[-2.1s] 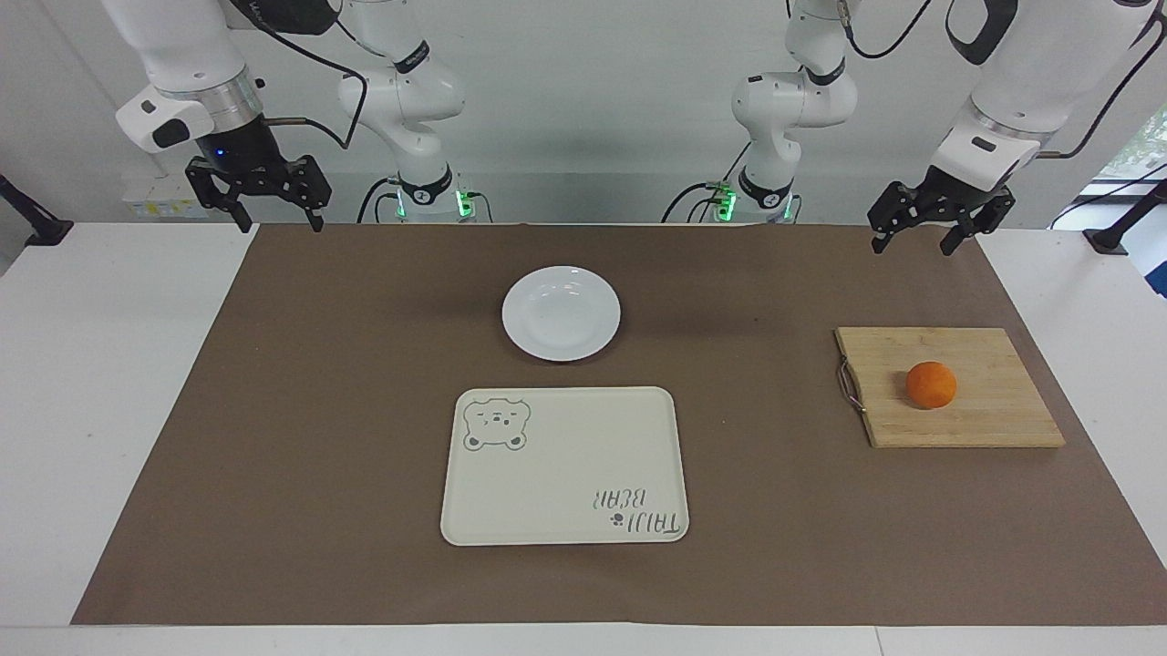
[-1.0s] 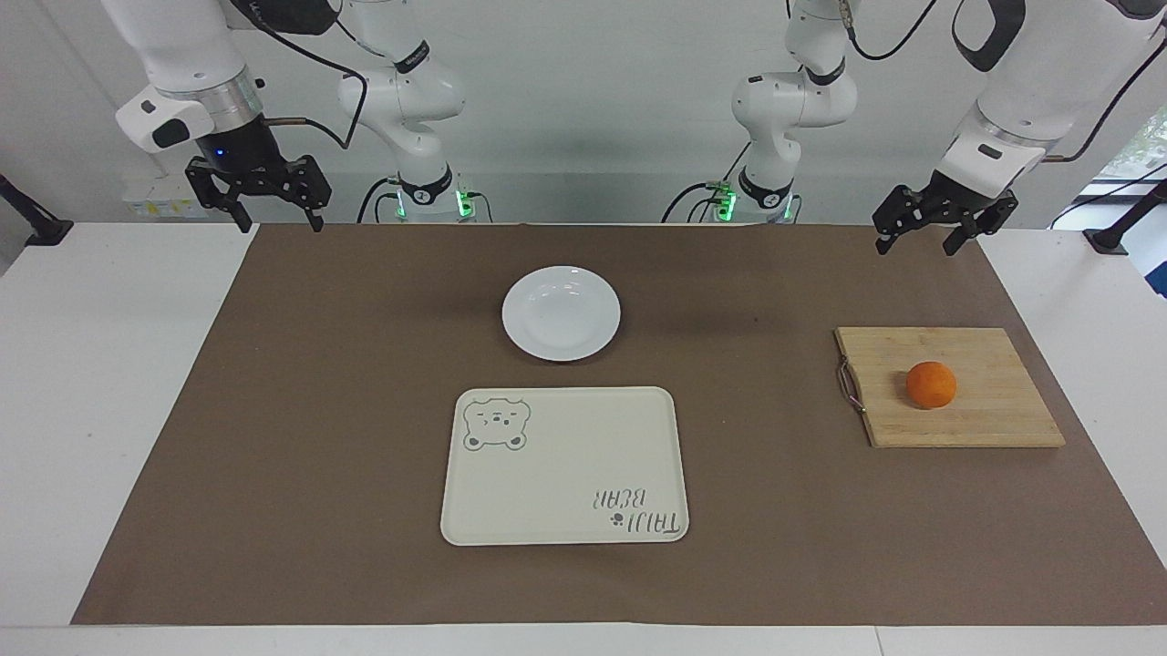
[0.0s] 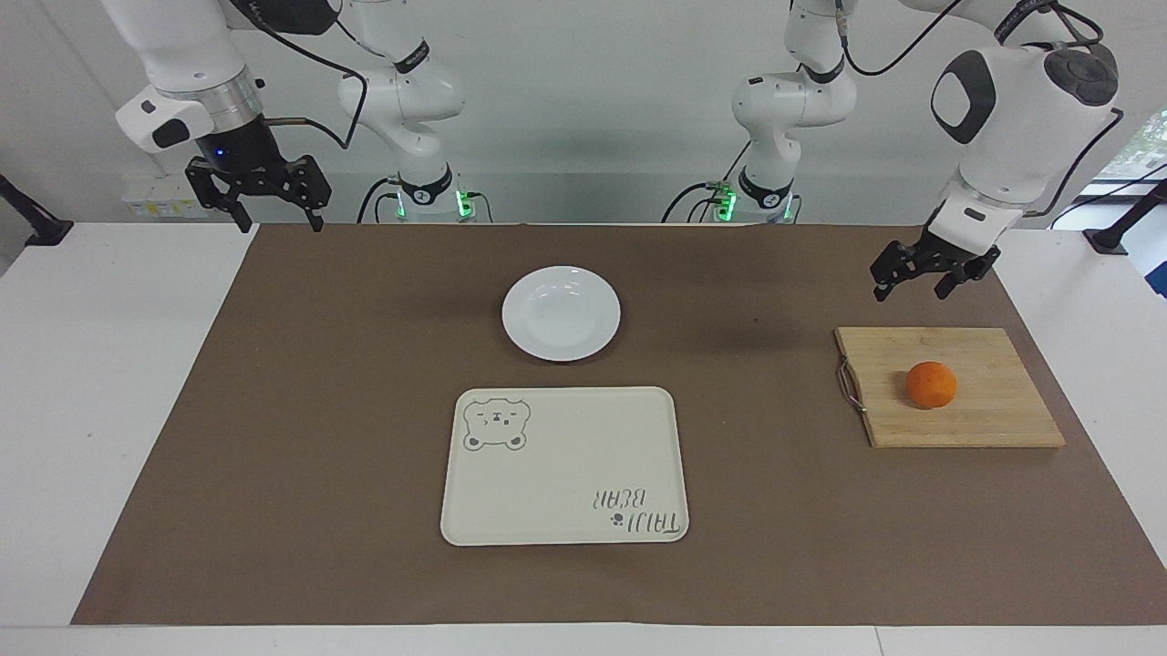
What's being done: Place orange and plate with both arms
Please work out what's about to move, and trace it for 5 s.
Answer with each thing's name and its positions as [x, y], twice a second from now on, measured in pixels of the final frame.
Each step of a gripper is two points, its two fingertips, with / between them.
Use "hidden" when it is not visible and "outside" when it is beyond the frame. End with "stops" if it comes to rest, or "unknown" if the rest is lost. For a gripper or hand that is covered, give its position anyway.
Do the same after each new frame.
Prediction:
orange: [930, 384] [930, 384] [930, 384] [930, 384] [930, 384] [932, 384] [935, 384] [956, 367] [965, 333] [954, 295] [875, 294]
robot's left gripper: [883, 296]/[939, 293] [892, 320]/[946, 316] [920, 345]/[974, 343] [930, 374]/[983, 374] [918, 392]/[969, 392] [908, 394]/[957, 393] [913, 397]/[951, 396] [932, 382]/[973, 380] [941, 339]/[984, 337] [926, 304]/[972, 302] [846, 306]/[893, 304]

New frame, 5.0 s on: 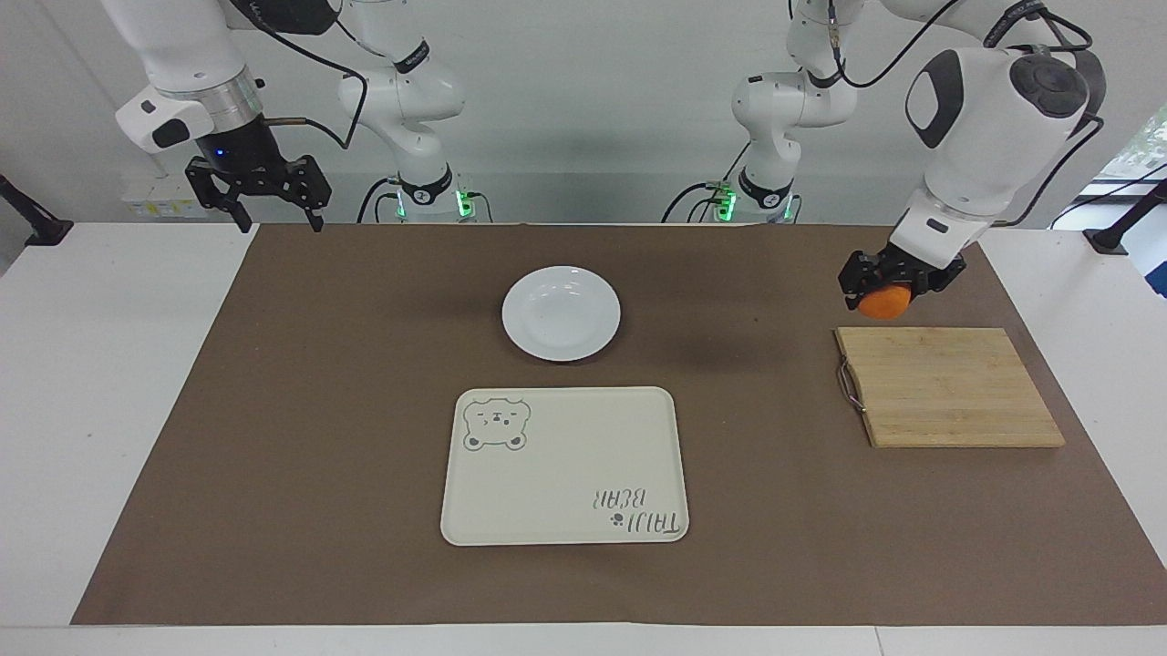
orange: [882, 295] [790, 282] [714, 262] [645, 279] [596, 301] [575, 294] [562, 304] stops
robot's left gripper: [854, 306]/[900, 304] [766, 292]/[813, 292] [687, 270]/[732, 270] [619, 293]/[660, 291] [573, 313]/[611, 310] [555, 306]/[591, 302] [540, 319]/[578, 314] [560, 336]/[605, 327] [620, 364]/[667, 355] [702, 363]/[752, 355] [779, 350]/[832, 345]

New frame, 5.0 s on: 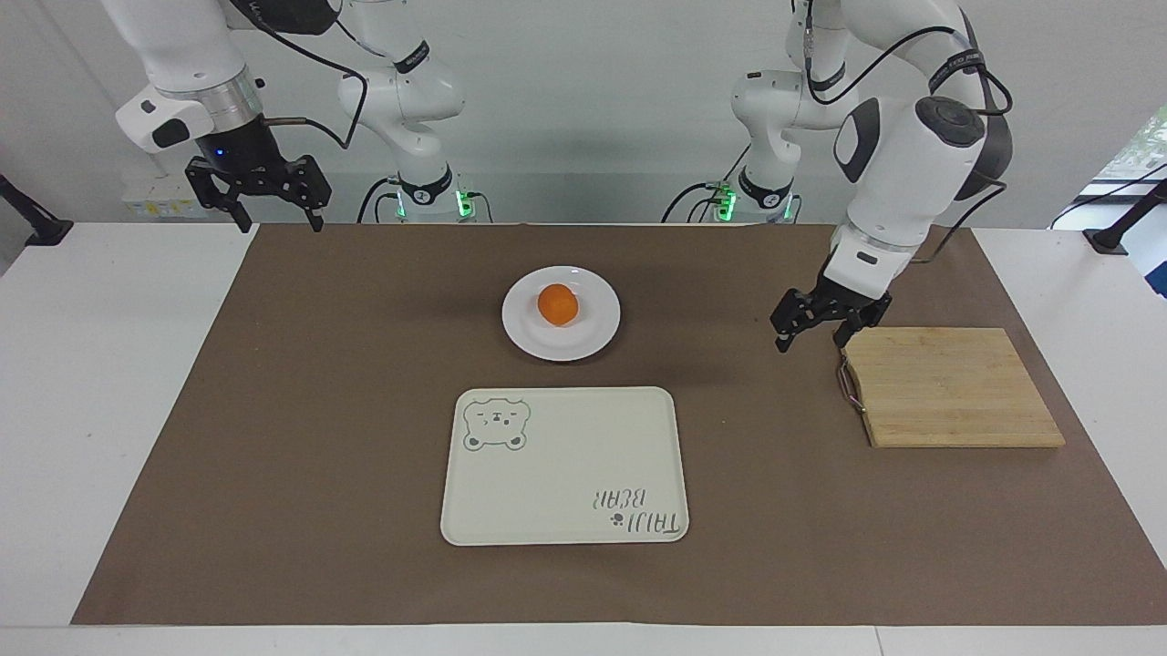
robot's left gripper: [785, 349]/[838, 344] [848, 324]/[906, 323] [874, 291]/[935, 292] [879, 273]/[940, 274] stops
robot's right gripper: [249, 227]/[315, 227] [249, 227]/[315, 227] [249, 227]/[315, 227] [249, 227]/[315, 227] [249, 227]/[316, 227] [317, 233]/[382, 225] [430, 294]/[480, 278] [468, 309]/[503, 288] [477, 318]/[505, 298] [488, 316]/[516, 297] [500, 315]/[527, 298]

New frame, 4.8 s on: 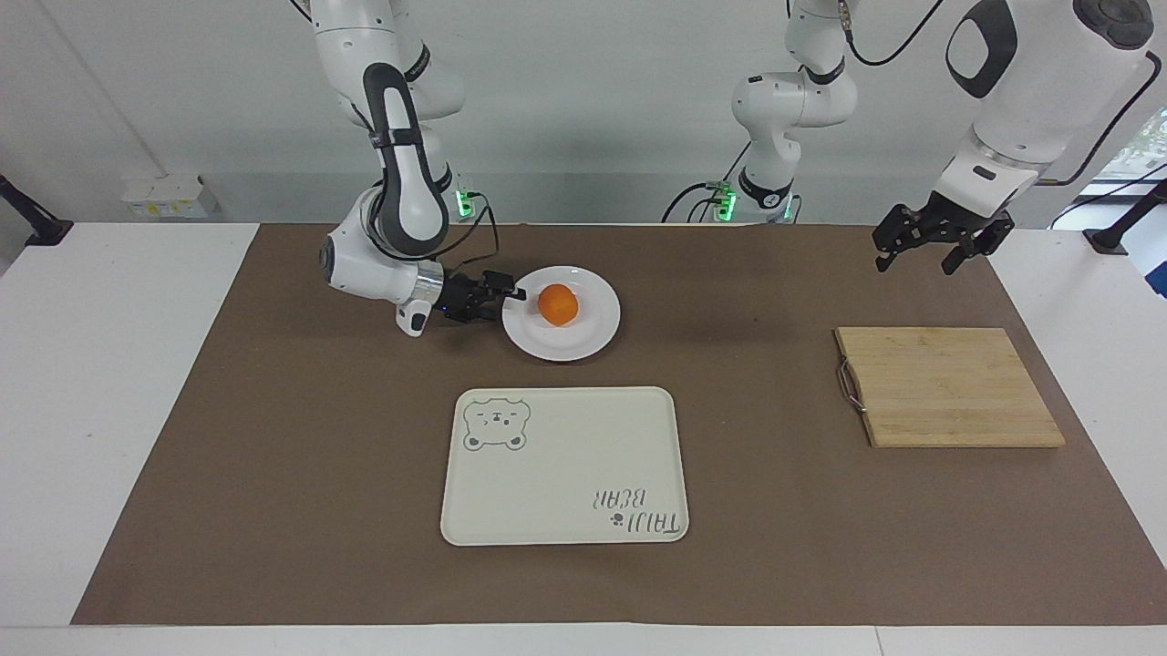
orange: [558, 304] [559, 304] [574, 304] [587, 323] [598, 356] [603, 410] [584, 443] stops
white plate: [560, 312] [560, 312] [568, 313] [574, 330] [585, 364] [586, 417] [566, 450] stops
robot's right gripper: [495, 315]/[523, 297] [509, 314]/[525, 303] [518, 309]/[519, 308] [523, 319]/[525, 319] [533, 348]/[534, 348] [530, 397]/[531, 397] [513, 423]/[514, 423] [517, 425]/[518, 425] [515, 425]/[523, 423] [461, 431]/[500, 414] [388, 400]/[442, 383]

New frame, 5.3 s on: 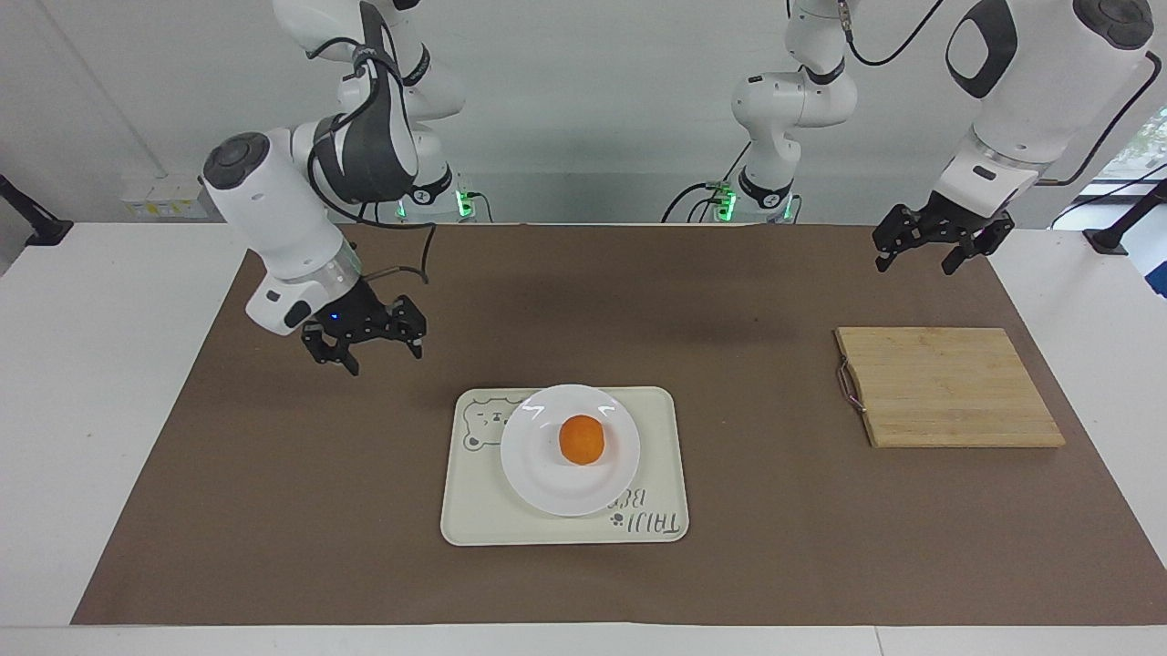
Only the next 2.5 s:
robot's right gripper: [353, 364]/[412, 350] [297, 291]/[358, 286] [269, 245]/[332, 242] [260, 232]/[324, 229] [252, 216]/[318, 214] [252, 211]/[319, 209]

